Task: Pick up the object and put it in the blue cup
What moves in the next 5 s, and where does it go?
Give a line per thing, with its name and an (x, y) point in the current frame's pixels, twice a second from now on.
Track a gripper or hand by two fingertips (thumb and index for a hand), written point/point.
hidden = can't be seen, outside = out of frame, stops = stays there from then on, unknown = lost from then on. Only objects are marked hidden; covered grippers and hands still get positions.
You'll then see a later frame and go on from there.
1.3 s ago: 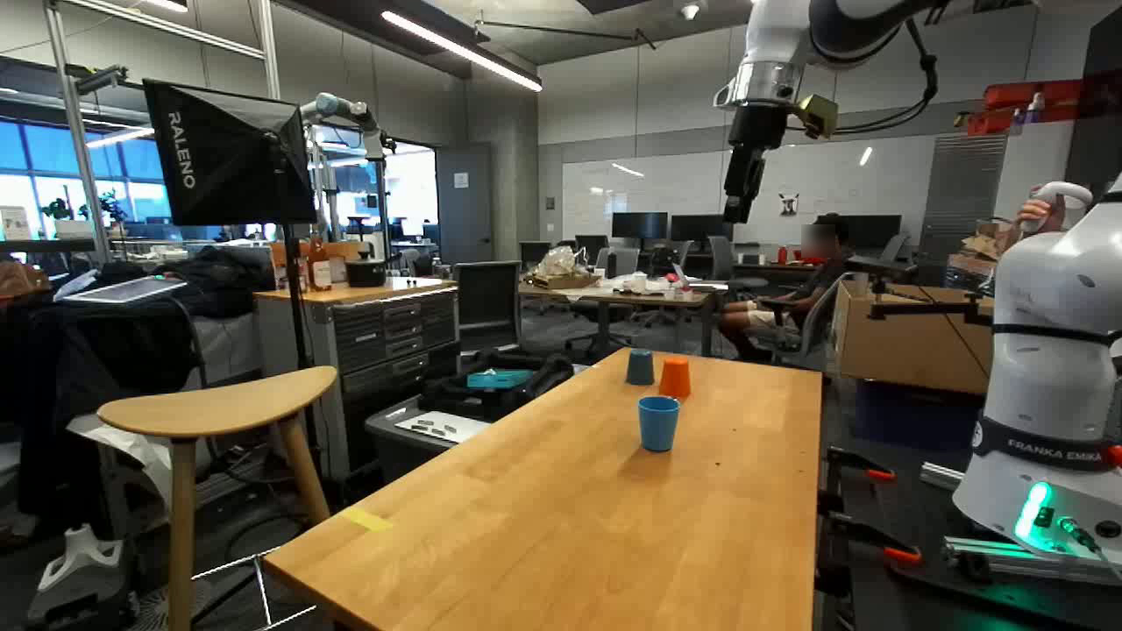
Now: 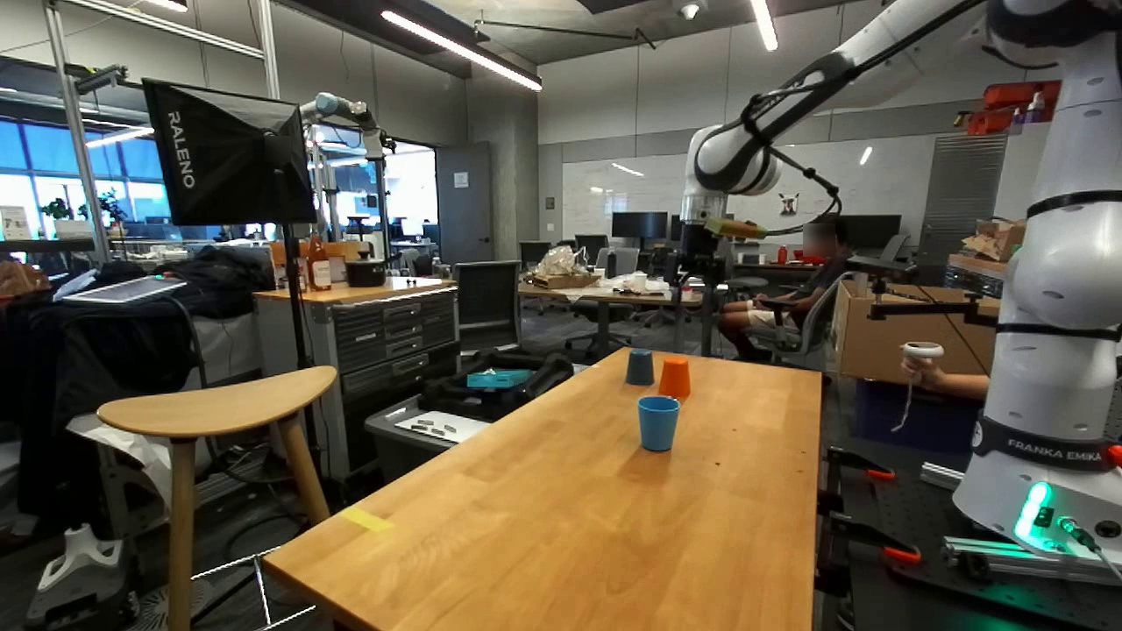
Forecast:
small dark object: hidden hidden hidden hidden hidden (657, 372) (641, 336) (641, 368) (651, 389) hidden hidden
human hand: (922, 356)/(903, 361) (928, 366)/(907, 372) (941, 376)/(920, 383) (958, 382)/(939, 390) (959, 367)/(941, 376) (962, 308)/(942, 316) (956, 323)/(935, 335) (947, 348)/(927, 359) (946, 354)/(927, 366) (950, 354)/(931, 366) (949, 316)/(929, 323)
gripper: (706, 303)/(678, 304) (681, 365)/(650, 369) (668, 394)/(635, 398) (682, 400)/(647, 404) (677, 408)/(656, 410) (671, 391)/(658, 391) (646, 337)/(633, 334) (652, 370)/(639, 368) (661, 398)/(647, 396) stops

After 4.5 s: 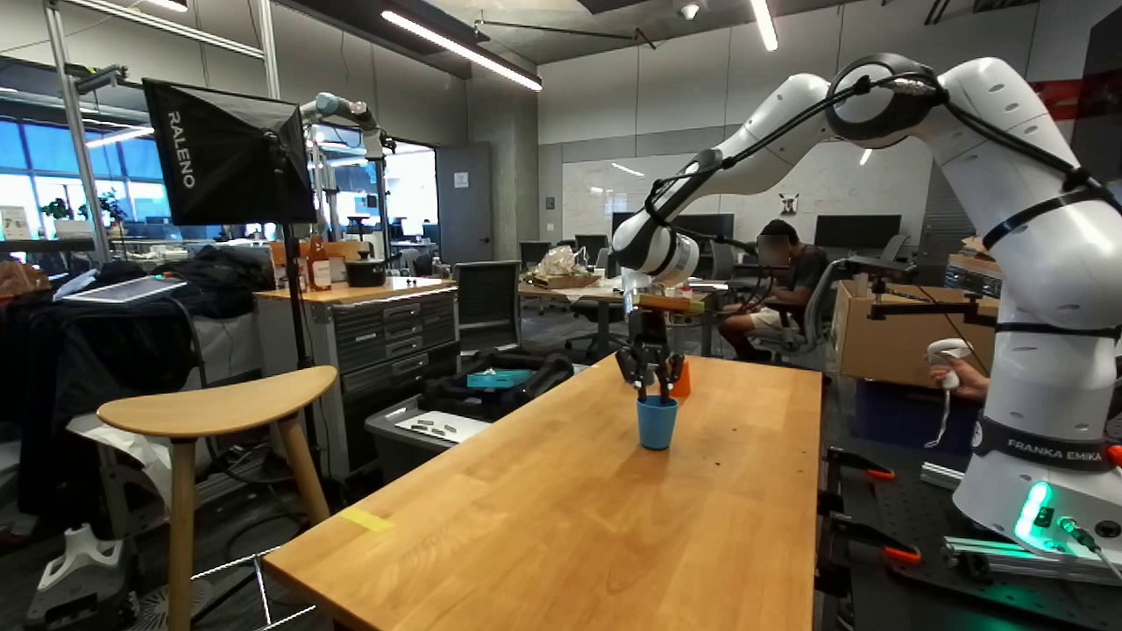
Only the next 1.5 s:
human hand: (950, 354)/(931, 366) (949, 313)/(929, 320) (970, 251)/(945, 259) (973, 251)/(948, 259)
gripper: (666, 404)/(647, 403) (660, 400)/(648, 399) (641, 325)/(641, 325) (659, 269)/(656, 268)

